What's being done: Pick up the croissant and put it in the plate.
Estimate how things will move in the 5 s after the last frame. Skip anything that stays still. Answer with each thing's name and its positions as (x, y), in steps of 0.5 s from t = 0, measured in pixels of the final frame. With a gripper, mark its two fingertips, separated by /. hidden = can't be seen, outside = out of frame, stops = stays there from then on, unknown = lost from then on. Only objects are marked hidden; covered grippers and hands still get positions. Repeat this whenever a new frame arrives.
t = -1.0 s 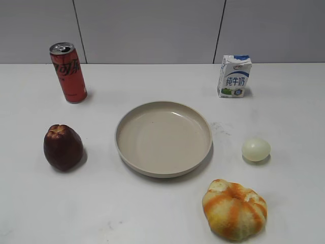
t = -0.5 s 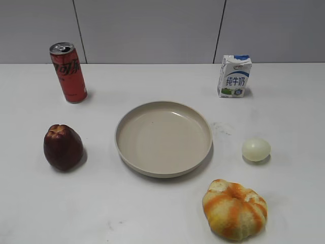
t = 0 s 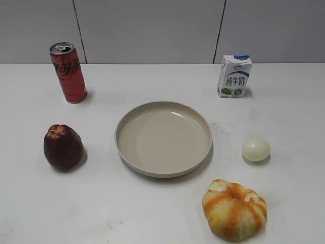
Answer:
orange-striped croissant: (235, 209) (235, 209) (235, 209) (235, 210) (235, 205) (213, 159) (180, 112) (171, 133) (169, 136) stops
robot's right gripper: outside outside (265, 190)/(279, 162) (230, 236)/(239, 203) (232, 229)/(237, 211) (225, 184)/(228, 176) (162, 114)/(166, 108) (157, 149)/(167, 134) (152, 138)/(168, 116) (228, 69)/(253, 65) (303, 53)/outside

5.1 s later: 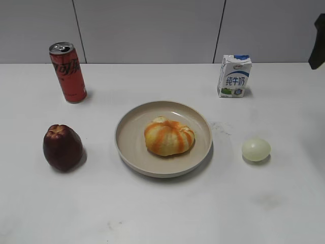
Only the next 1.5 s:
robot's right gripper: (309, 57)/outside outside outside/(147, 24) outside

